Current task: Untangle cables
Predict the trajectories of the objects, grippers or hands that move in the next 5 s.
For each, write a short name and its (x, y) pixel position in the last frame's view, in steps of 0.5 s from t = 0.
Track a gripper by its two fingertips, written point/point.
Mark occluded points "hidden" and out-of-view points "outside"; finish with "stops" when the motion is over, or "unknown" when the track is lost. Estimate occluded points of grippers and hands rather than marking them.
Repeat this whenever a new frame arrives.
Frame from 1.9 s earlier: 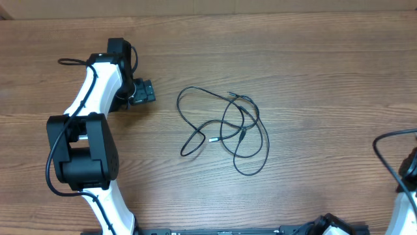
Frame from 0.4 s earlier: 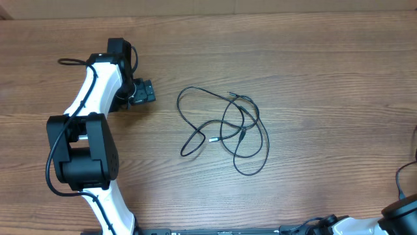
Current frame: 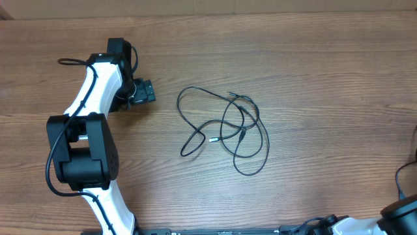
black cable with silver plug: (216, 117) (216, 117) (216, 117) (216, 117) (216, 117) (216, 117) (217, 120) (218, 123) (236, 114) (266, 97) (296, 80)
robot's right gripper: outside (416, 118)/outside (335, 103)/(350, 125) (275, 110)/(297, 122) (225, 119)/(248, 127) (198, 135)/(221, 142) (192, 148)/(201, 150) (204, 152)/(204, 152) (221, 121)/(221, 121) (262, 45)/(262, 45) (353, 27)/(353, 27)

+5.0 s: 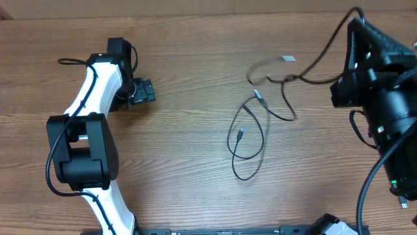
black cable with silver plug: (296, 80) (304, 114) (319, 124) (318, 126) hidden hidden hidden hidden (405, 106) (401, 100) (392, 103)
thin black cable with dark plugs: (248, 137) (257, 141) (260, 141) (259, 141) (260, 143) stops
robot's right gripper: (353, 27)/(353, 27) (326, 75)/(326, 75) (395, 58)/(395, 58) (377, 68)/(377, 68) (412, 76)/(412, 76) outside outside outside outside outside outside

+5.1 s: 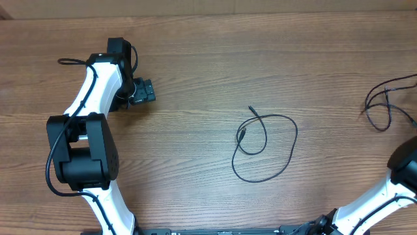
black cable with silver plug: (390, 104) (393, 110) (395, 116) stops
thin black cable with dark plugs: (262, 144) (262, 144) (262, 144) (262, 144) (262, 144) (262, 144) (262, 144) (262, 144) (260, 143) (256, 141) (252, 139)
robot's right gripper: outside (416, 50)/outside (401, 37)/outside (402, 16)/outside (319, 52)/(347, 63) (285, 93)/(315, 99) (274, 128)/(302, 137) (271, 153)/(299, 165) (270, 152)/(296, 165) (268, 151)/(294, 165) (247, 140)/(272, 149)

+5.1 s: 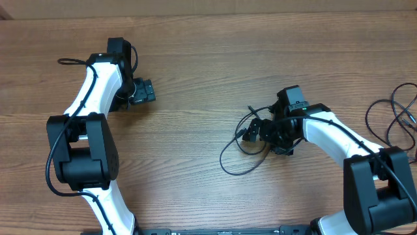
thin black cable with dark plugs: (251, 139) (247, 136) (246, 136) (246, 136) (247, 136) (248, 136) (248, 136) (257, 131) (279, 118) (302, 105) (311, 101)
robot's right gripper: (244, 138)/(269, 147) (241, 135)/(266, 144) (244, 132)/(270, 141) (251, 131)/(275, 139) (260, 135)/(282, 138) (270, 138)/(280, 139) (272, 139)/(273, 139) (271, 135)/(271, 135) (287, 119)/(287, 119) (340, 89)/(340, 89) (372, 59)/(372, 59)

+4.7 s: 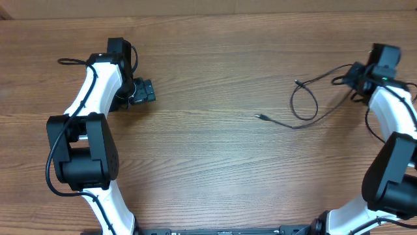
thin black cable with dark plugs: (311, 100) (312, 102) (313, 104) (313, 104) (313, 104) (313, 104) (313, 104) (324, 97) (353, 79) (382, 61) (381, 52)
robot's right gripper: (360, 76)/(360, 76) (394, 27)/(395, 28) (358, 37)/(388, 51) (309, 70)/(334, 83) (273, 97)/(299, 105) (280, 92)/(300, 99) (287, 100)/(287, 100) (306, 44)/(306, 44) outside outside outside

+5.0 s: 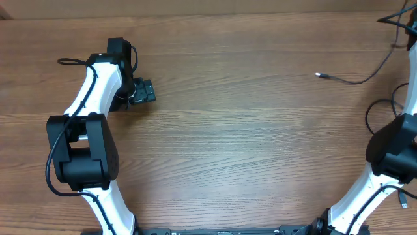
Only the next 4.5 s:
thin black cable with dark plugs: (381, 52) (367, 63) stops
robot's left gripper: (121, 108)/(150, 100) (121, 108)/(150, 100) (121, 108)/(150, 100) (121, 108)/(150, 100) (121, 108)/(150, 100) (121, 108)/(150, 100) (121, 108)/(150, 100) (121, 108)/(150, 100) (136, 105)/(165, 101) (139, 76)/(171, 71)
robot's right gripper: outside outside (363, 22)/(397, 31) (285, 50)/(319, 49) (276, 73)/(311, 75) stops

